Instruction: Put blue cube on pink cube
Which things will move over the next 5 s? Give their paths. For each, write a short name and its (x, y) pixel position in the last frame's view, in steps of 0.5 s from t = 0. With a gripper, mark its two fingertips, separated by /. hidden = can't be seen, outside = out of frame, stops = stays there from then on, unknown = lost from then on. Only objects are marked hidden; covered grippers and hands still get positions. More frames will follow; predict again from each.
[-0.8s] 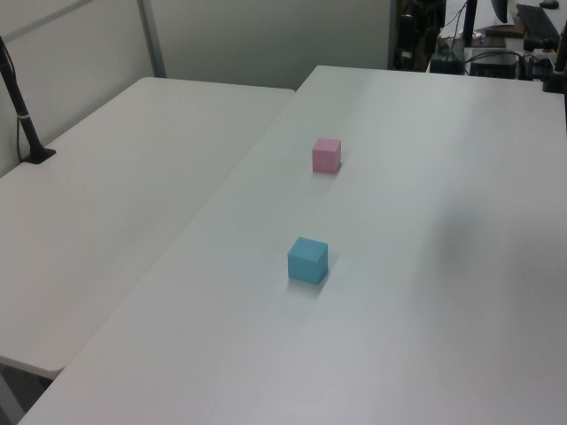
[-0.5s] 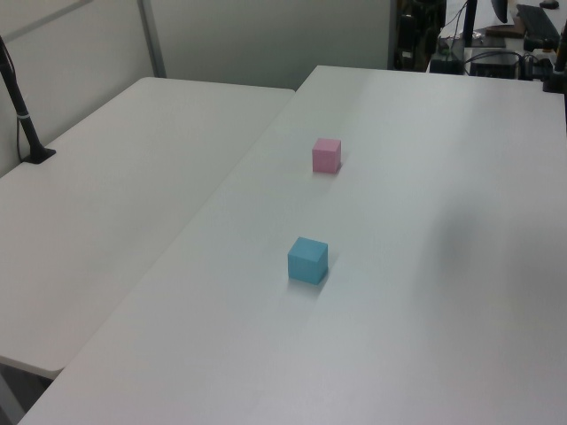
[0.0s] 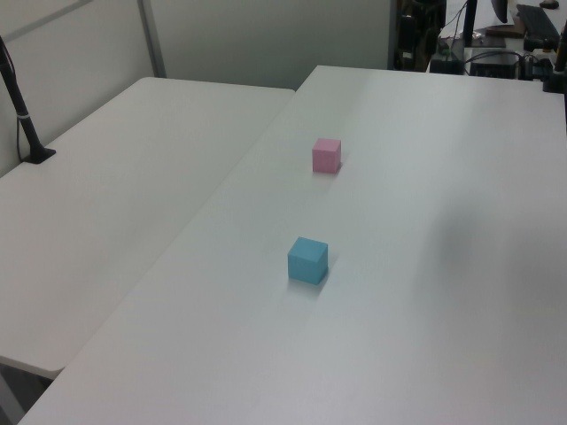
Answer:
blue cube: (308, 260) (308, 260) (308, 260) (308, 260) (308, 260) (308, 260) (308, 260) (310, 198) (331, 126) (338, 97) (335, 105)
gripper: (430, 54)/(410, 69) (426, 63)/(407, 79) (393, 92)/(377, 109) (351, 153)/(332, 173) (329, 224)/(311, 249) (322, 238)/(303, 264) (319, 250)/(306, 269) (305, 210)/(293, 223) (338, 116)/(330, 127) (349, 87)/(340, 97) (343, 97)/(334, 107)

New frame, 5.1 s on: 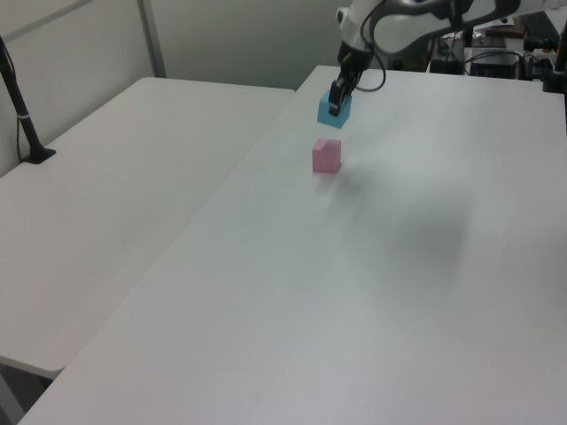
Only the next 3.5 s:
blue cube: (334, 109) (328, 132) stops
gripper: (343, 104)/(334, 114) (336, 128)/(328, 139) (336, 130)/(327, 141) (336, 127)/(327, 137) (340, 125)/(325, 141) (335, 113)/(317, 128) (372, 76)/(354, 88) (427, 67)/(414, 81)

